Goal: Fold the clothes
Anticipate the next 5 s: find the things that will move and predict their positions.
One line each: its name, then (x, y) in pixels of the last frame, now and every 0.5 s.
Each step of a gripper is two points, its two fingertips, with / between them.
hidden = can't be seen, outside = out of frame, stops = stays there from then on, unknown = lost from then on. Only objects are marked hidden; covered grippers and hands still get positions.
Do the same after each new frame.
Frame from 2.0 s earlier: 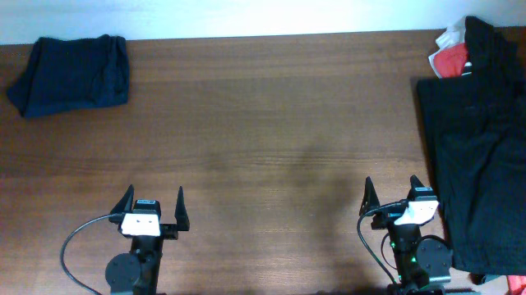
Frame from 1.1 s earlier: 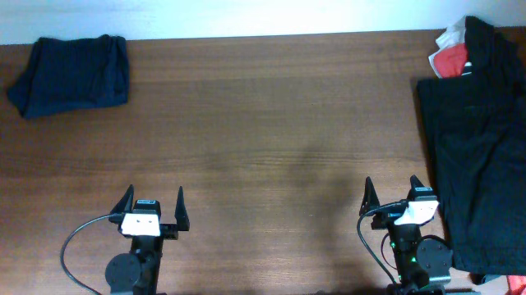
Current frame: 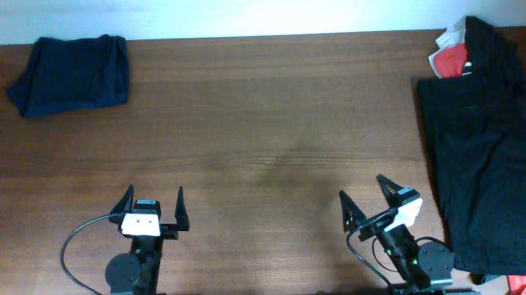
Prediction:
black shorts: (482, 174) (482, 174) (482, 174) (482, 174) (482, 174) (482, 174) (482, 174) (490, 164) (333, 147) (263, 163) (264, 162)
robot's right gripper: (342, 192)/(377, 176) (333, 201)/(362, 182) (344, 191)/(376, 173) (410, 146)/(457, 155) (422, 66)/(466, 68) (423, 103)/(446, 100) (412, 99)/(447, 96) (448, 76)/(449, 76) (229, 93)/(230, 92) (302, 113)/(342, 107) (342, 140)/(368, 144)

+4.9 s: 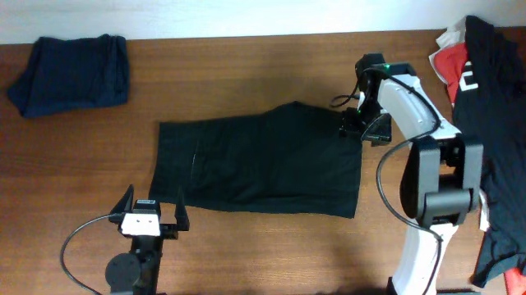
black shorts: (263, 163) (266, 158) (270, 153) (270, 152) (270, 152) (270, 152) (270, 152) (270, 152) (248, 152) (253, 153) (282, 152)
robot's left gripper: (129, 186)/(176, 187) (129, 186)/(176, 187) (129, 186)/(176, 187) (129, 186)/(176, 187) (168, 182)/(209, 200) (145, 146)/(192, 160) (139, 155)/(179, 147) (152, 173)/(184, 165) (155, 173)/(155, 173) (230, 130)/(230, 130) (303, 145)/(305, 146)
robot's right gripper: (343, 139)/(370, 143) (344, 136)/(363, 138) (344, 108)/(359, 109) (465, 88)/(504, 107) (469, 89)/(508, 109) stops

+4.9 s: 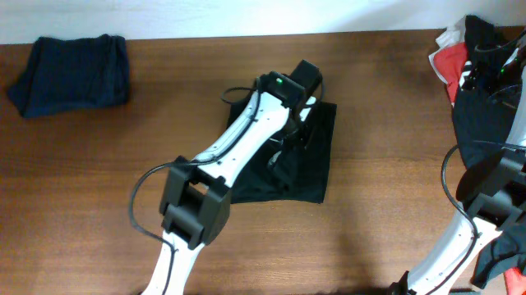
black shorts: (281, 152) (284, 152) (289, 156) (291, 157) (294, 157) (159, 66) (92, 62) (80, 84) (80, 84) (78, 83) (76, 83)
robot's left gripper: (297, 142)/(297, 142) (305, 148)/(305, 148) (322, 190)/(322, 190) (203, 134)/(239, 130) (259, 158)/(259, 158) (134, 51)/(134, 51) (57, 45)/(57, 45) (27, 74)/(57, 61) (25, 120)/(53, 106) (42, 118)/(42, 118) (10, 100)/(14, 99)

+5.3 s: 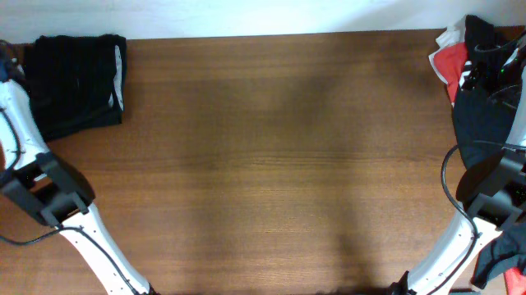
robot's left gripper: (18, 108)/(33, 103) (77, 121)/(86, 117) (100, 96)/(140, 81) (135, 148)/(188, 147) (138, 204)/(185, 203) (118, 186)/(166, 183) (127, 189)/(172, 184) stops
robot's right gripper: (469, 89)/(509, 109) (469, 89)/(509, 109) (469, 89)/(509, 108) (469, 89)/(509, 108) (469, 89)/(509, 108) (469, 89)/(509, 108) (469, 89)/(509, 108) (469, 89)/(509, 108) (436, 58)/(506, 62) (394, 161)/(447, 154) (372, 175)/(416, 170)

